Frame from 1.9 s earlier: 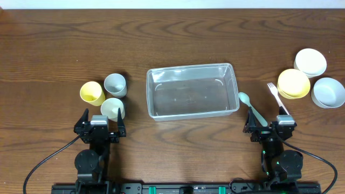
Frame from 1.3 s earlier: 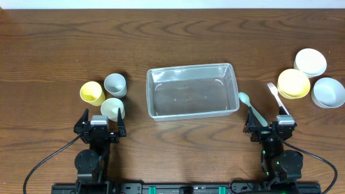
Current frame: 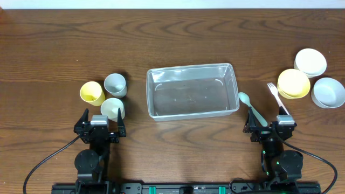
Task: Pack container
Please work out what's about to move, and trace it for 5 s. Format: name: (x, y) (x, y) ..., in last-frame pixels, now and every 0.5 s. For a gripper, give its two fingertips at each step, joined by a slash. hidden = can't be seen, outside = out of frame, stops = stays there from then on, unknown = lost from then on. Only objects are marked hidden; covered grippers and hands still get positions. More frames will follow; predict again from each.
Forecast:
pale green cup: (113, 109) (113, 109) (113, 109) (113, 109) (113, 109) (113, 109) (113, 109) (113, 109) (112, 111) (120, 90) (158, 91)
robot's left gripper: (88, 109)/(118, 110) (88, 109)/(118, 110) (88, 109)/(118, 110) (89, 110)/(118, 109) (81, 105)/(112, 102) (94, 96)/(123, 92) (108, 106)/(130, 103) (115, 115)/(130, 113) (122, 115)/(122, 115) (141, 83)/(141, 83) (173, 92)/(173, 92)
robot's right gripper: (250, 108)/(279, 108) (250, 108)/(279, 108) (250, 108)/(279, 108) (250, 108)/(277, 109) (249, 98)/(276, 100) (243, 94)/(270, 97) (239, 99)/(265, 102) (240, 98)/(265, 102) (248, 91)/(275, 95) (269, 87)/(297, 95) (270, 87)/(298, 96)

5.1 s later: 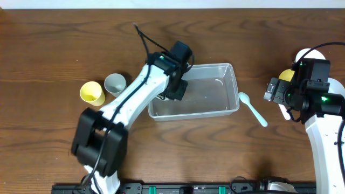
pale green cup: (163, 91) (160, 88) (159, 86) (158, 86) (158, 86) (158, 86) hidden hidden hidden hidden (157, 92)
grey cup: (115, 85) (115, 85) (115, 85) (115, 85) (115, 85) (118, 80) hidden hidden (161, 113) stops
robot's left gripper: (172, 94)/(173, 94) (158, 87)/(172, 92) (148, 58)/(167, 64) (111, 70)/(130, 69) (123, 86)/(129, 86) (124, 86)/(125, 86) (163, 87)/(164, 87) (168, 111)/(168, 112) (159, 110)/(168, 116) (109, 62)/(125, 65) (94, 92)/(107, 89)

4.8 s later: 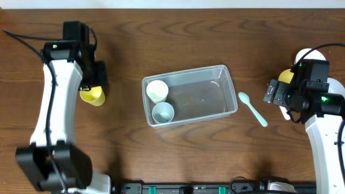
pale green cup: (157, 92) (157, 92) (157, 92) (157, 92) (157, 92) (157, 92) (157, 92) (157, 92) (157, 92) (158, 88) (158, 80)
yellow cup: (92, 93) (93, 94) (95, 102) (133, 87) (153, 84) (157, 90) (157, 90) (157, 90) (157, 90) (158, 86) (158, 78)
robot's left gripper: (89, 84)/(104, 81) (101, 97)/(111, 94) (106, 98)/(106, 98) (142, 67)/(143, 67) (164, 84)/(164, 84) (161, 86)/(167, 88) (156, 85)/(157, 85) (156, 122)/(156, 122) (165, 139)/(165, 139) (160, 129)/(161, 130) (153, 115)/(154, 115)

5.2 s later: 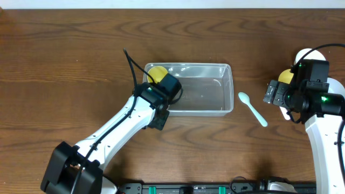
yellow bowl: (294, 84) (294, 84) (294, 84) (293, 84) (293, 84) (292, 88) (282, 51) (218, 63) (214, 73) (210, 81) (209, 82)
robot's left gripper: (150, 118)/(151, 118) (126, 98)/(137, 100) (86, 88)/(103, 82) (106, 97)/(120, 91) (106, 97)/(121, 92) stops
robot's right gripper: (269, 90)/(298, 99) (266, 95)/(293, 103) (273, 66)/(302, 72) (269, 80)/(291, 84) (273, 87)/(281, 89) (277, 88)/(277, 88) (264, 47)/(264, 47) (197, 69)/(197, 69) (196, 86)/(196, 86) (199, 88)/(207, 84) (234, 40)/(259, 36)

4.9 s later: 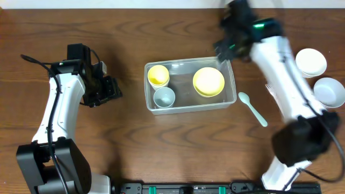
white bowl: (310, 63) (310, 63) (310, 63) (309, 64) (308, 69) (284, 51) (253, 59) (220, 75) (208, 81) stops
robot's right gripper: (214, 58)/(235, 52) (295, 41)/(321, 46) (291, 64)/(312, 69) (293, 68)/(300, 69) (294, 68)/(295, 68) (271, 52)/(271, 52) (221, 48)/(221, 48) (200, 80)/(201, 79) (201, 78)/(216, 72) (320, 56)/outside (317, 84)/(336, 98)

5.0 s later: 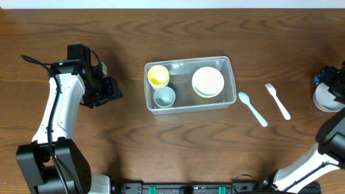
grey bowl: (329, 96) (324, 97) (319, 97) (317, 97) (317, 96) (317, 97) (315, 100) (312, 100) hidden (213, 71) (209, 79)
robot's right gripper: (317, 84)/(336, 98) (305, 95)/(317, 104) (304, 95)/(308, 98) (286, 51)/(288, 52) (301, 61)/(318, 66) (300, 87)/(313, 93) (298, 96)/(298, 96) (294, 88)/(294, 88) (232, 47)/(232, 47) (202, 76)/(202, 76) (199, 81)/(206, 77)

